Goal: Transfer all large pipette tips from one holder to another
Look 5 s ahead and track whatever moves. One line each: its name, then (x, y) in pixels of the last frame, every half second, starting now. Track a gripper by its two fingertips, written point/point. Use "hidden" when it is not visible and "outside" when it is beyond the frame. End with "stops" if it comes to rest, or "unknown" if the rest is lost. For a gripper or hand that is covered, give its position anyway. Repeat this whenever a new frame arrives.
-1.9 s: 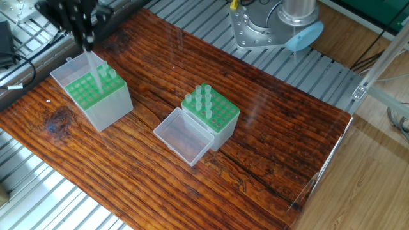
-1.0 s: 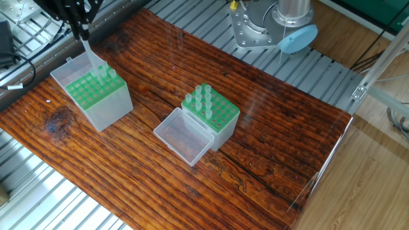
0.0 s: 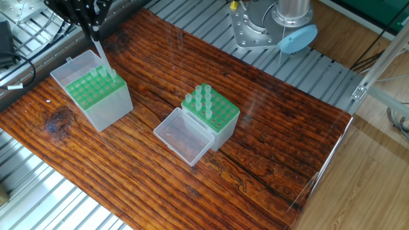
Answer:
clear pipette tip: (105, 59) (100, 59) (97, 58) (92, 56) (80, 56) (75, 57) (75, 58) (75, 59) (77, 54) (86, 57) (89, 57)
gripper: (97, 39)/(96, 39) (94, 38)/(94, 38) (90, 37)/(89, 37) (86, 36)/(85, 35) (76, 35)/(76, 35) (68, 36)/(68, 36) (69, 38)/(69, 38) (70, 39)/(70, 39) (70, 34)/(70, 34) (76, 33)/(75, 33) (82, 36)/(82, 36)

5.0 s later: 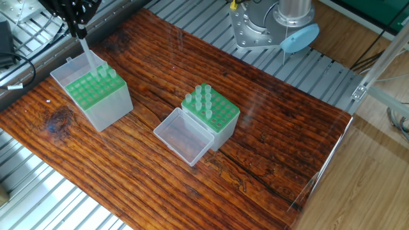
clear pipette tip: (89, 57) (84, 58) (69, 61) (70, 58) (71, 58) (72, 61) (75, 61) (76, 63) (81, 76) (86, 89) (88, 94)
gripper: (82, 36)/(82, 35) (74, 37)/(74, 36) (60, 39)/(59, 38) (61, 35)/(60, 35) (63, 37)/(63, 37) (63, 39)/(62, 39) (67, 40)/(66, 40) (67, 40)/(67, 40) (66, 43)/(65, 42) (72, 45)/(61, 43) (74, 45)/(59, 43)

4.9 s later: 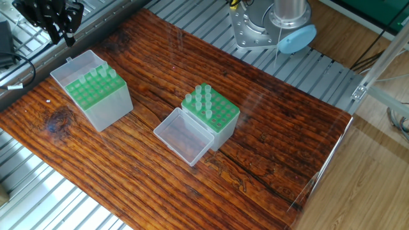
gripper: (74, 45)/(59, 43) (78, 51)/(65, 49) (103, 66)/(92, 63) (132, 66)/(122, 63) (135, 64)/(121, 62) (162, 78)/(148, 78) (198, 90)/(184, 90) (203, 93)/(190, 93) (200, 85)/(188, 85) (211, 91)/(194, 92) (220, 107)/(202, 110)

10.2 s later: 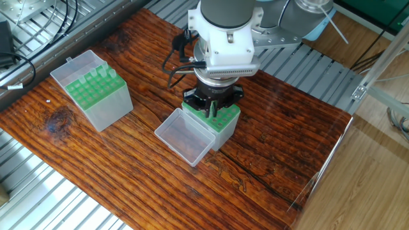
clear pipette tip: (209, 125) (210, 121) (211, 117) (213, 111) (214, 105) (217, 98) (220, 91) (218, 88) (202, 91) (196, 91) (189, 90)
gripper: (216, 112)/(209, 113) (217, 111)/(210, 111) (218, 105)/(211, 106) (220, 97)/(213, 98) (222, 90)/(215, 91) (224, 83)/(217, 84) (226, 76)/(219, 76) (231, 69)/(224, 70) (220, 69)/(213, 68) (209, 72)/(203, 72) (204, 69)/(201, 68)

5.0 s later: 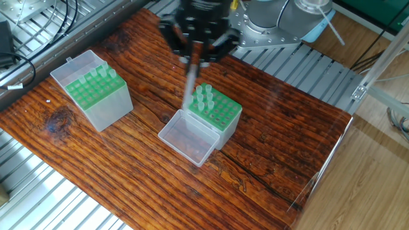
clear pipette tip: (189, 90) (170, 91) (148, 93) (125, 94) (89, 95) (80, 88) (71, 78) (67, 73) (68, 73) (70, 74) (71, 76)
gripper: (200, 68)/(197, 67) (157, 72)/(154, 72) (143, 74)/(139, 73) (131, 73)/(128, 73) (87, 73)/(83, 73) (77, 66)/(74, 66) (65, 52)/(61, 53) (64, 52)/(60, 52) (62, 51)/(57, 52) (69, 52)/(63, 53) (61, 53)/(59, 52)

